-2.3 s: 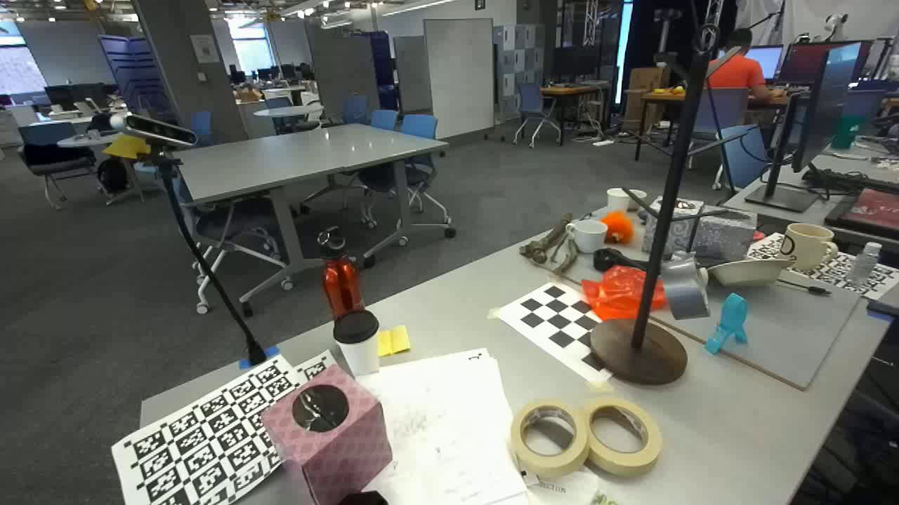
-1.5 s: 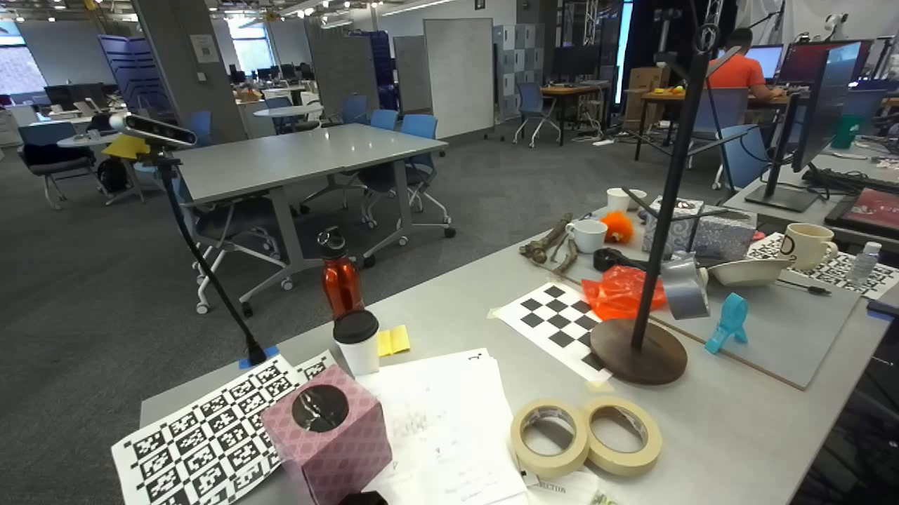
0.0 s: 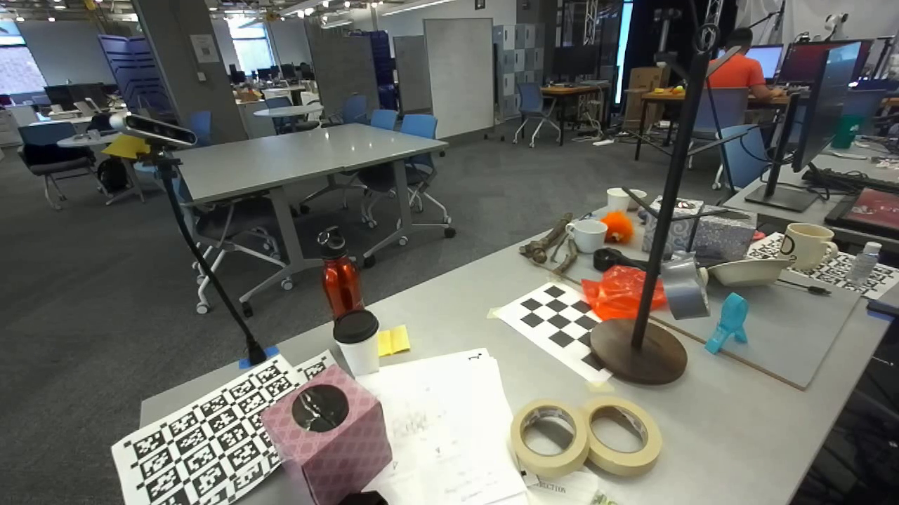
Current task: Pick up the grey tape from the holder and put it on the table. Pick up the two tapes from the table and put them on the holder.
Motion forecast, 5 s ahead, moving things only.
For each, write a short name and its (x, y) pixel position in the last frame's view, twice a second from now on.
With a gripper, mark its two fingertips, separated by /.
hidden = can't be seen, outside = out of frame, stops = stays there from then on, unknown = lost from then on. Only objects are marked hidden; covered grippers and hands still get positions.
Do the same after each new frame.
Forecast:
gripper: outside (847, 351)/(781, 375) (827, 348)/(761, 371) (830, 337)/(766, 360) (843, 303)/(787, 327) (847, 296)/(792, 320) (842, 291)/(791, 317) (789, 278)/(751, 305) (750, 286)/(720, 312) (723, 287)/(692, 310) (714, 292)/(683, 314)

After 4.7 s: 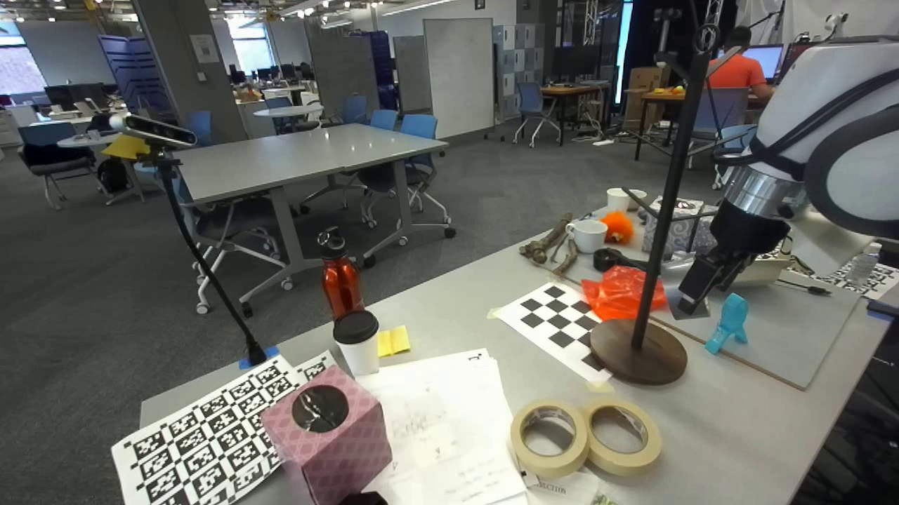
gripper: (718, 288)/(687, 310) (714, 293)/(682, 314) (709, 289)/(678, 309) (706, 289)/(675, 310) (709, 293)/(678, 314) (703, 293)/(673, 314) (699, 292)/(669, 313) (693, 291)/(662, 310) (683, 302)/(668, 310) (680, 300)/(671, 304) (689, 296)/(679, 299)

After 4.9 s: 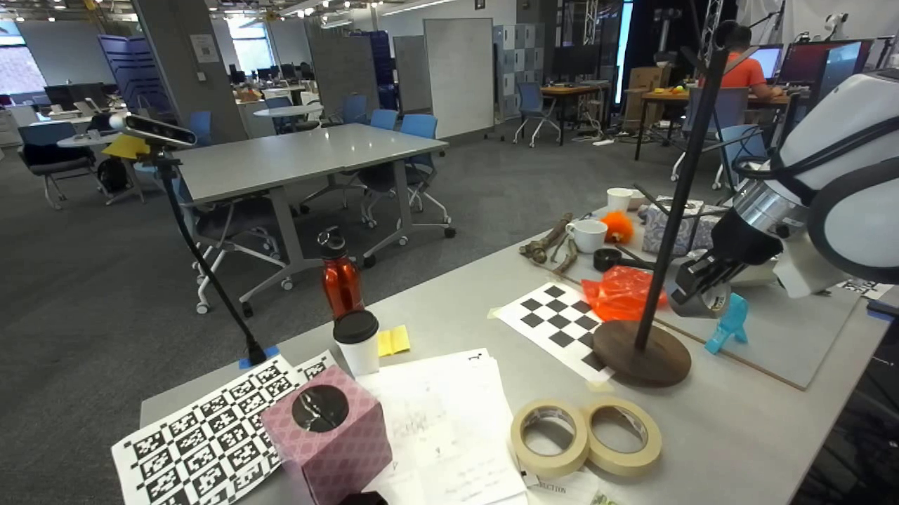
grey duct tape roll: (697, 289) (701, 288) (700, 288) (700, 288) (700, 288) (702, 288) (705, 288) (707, 287) (708, 286) (711, 281) (715, 274)
gripper: (688, 297)/(678, 300) (692, 295)/(682, 298) (689, 295)/(680, 298) (686, 294)/(676, 298) (686, 295)/(676, 298) (687, 295)/(678, 298) (690, 290)/(680, 294) (689, 289)/(680, 293) (692, 289)/(682, 292) (695, 282)/(686, 285) (698, 273)/(687, 277)

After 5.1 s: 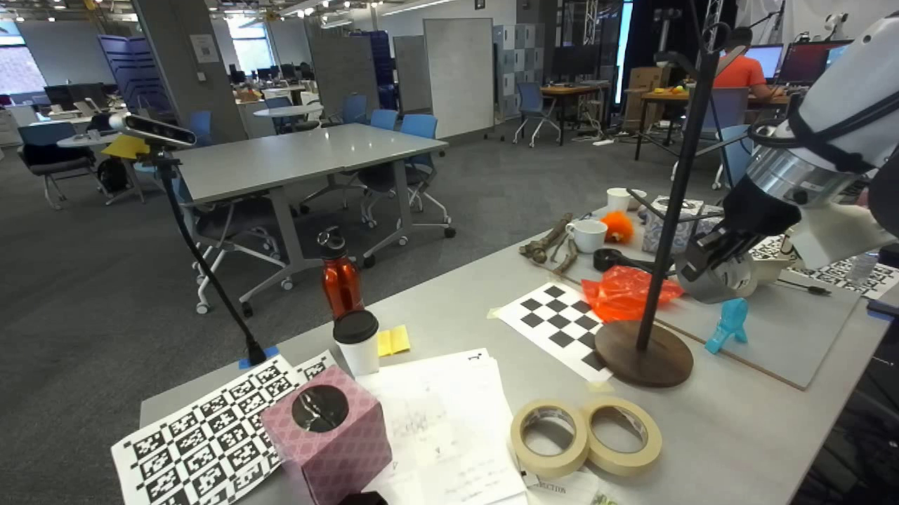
grey duct tape roll: (715, 274) (730, 274) (751, 288) (768, 310) (776, 333) (770, 354) (754, 378) (736, 395) (726, 405) (720, 413) (705, 410)
gripper: (698, 273)/(688, 276) (712, 274)/(702, 277) (731, 287)/(720, 291) (750, 311)/(738, 315) (759, 336)/(747, 341) (755, 360)/(743, 365) (744, 386)/(733, 392) (723, 403)/(713, 409) (714, 413)/(703, 419) (718, 413)/(702, 424) (723, 388)/(685, 411)

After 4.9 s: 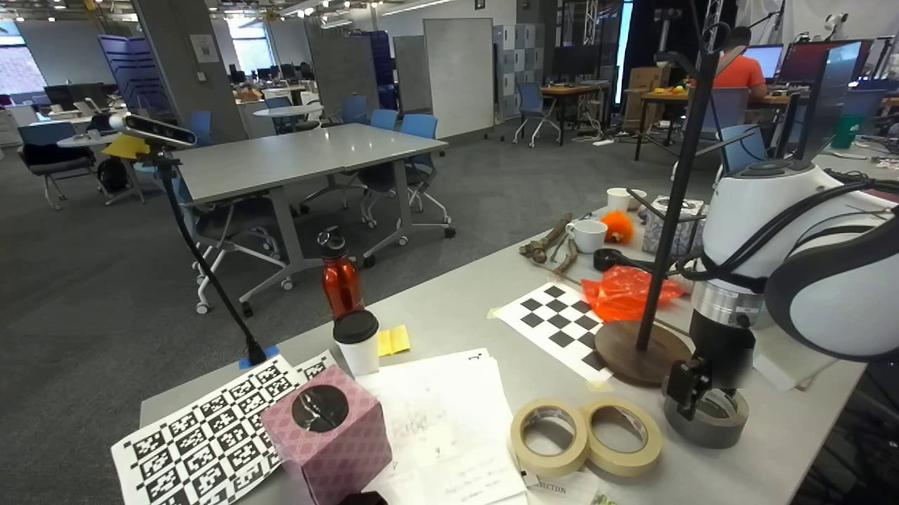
beige masking tape roll: (621, 436) (621, 436) (621, 436) (621, 436) (621, 436) (621, 436) (621, 436) (619, 440) (610, 439) (620, 445) (637, 425)
gripper: (724, 392)/(687, 415) (709, 370)/(669, 396) (686, 367)/(653, 401) (675, 365)/(643, 399) (669, 369)/(639, 405) (642, 384)/(618, 424) (633, 388)/(613, 428) (624, 407)/(614, 428) (620, 411)/(615, 422) (627, 415)/(622, 427) (648, 402)/(642, 414)

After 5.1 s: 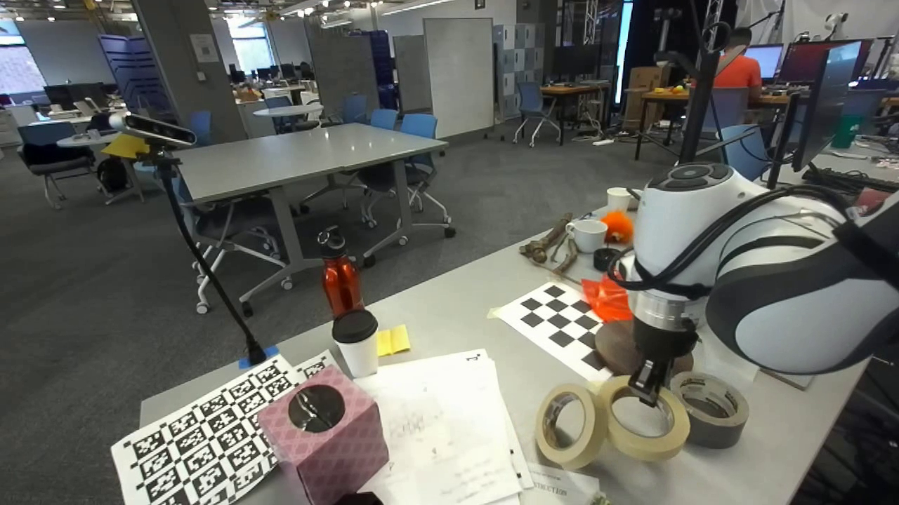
beige masking tape roll: (642, 417) (658, 389) (681, 390) (714, 393) (754, 395) (769, 394) (778, 377) (819, 339) (815, 317) (807, 296) (801, 278)
gripper: (654, 391)/(648, 402) (672, 361)/(665, 372) (695, 362)/(687, 374) (726, 365)/(718, 377) (766, 364)/(760, 376) (779, 364)/(772, 375) (789, 351)/(781, 362) (836, 322)/(826, 329) (832, 293)/(819, 296) (822, 280)/(810, 282) (825, 274)/(812, 276)

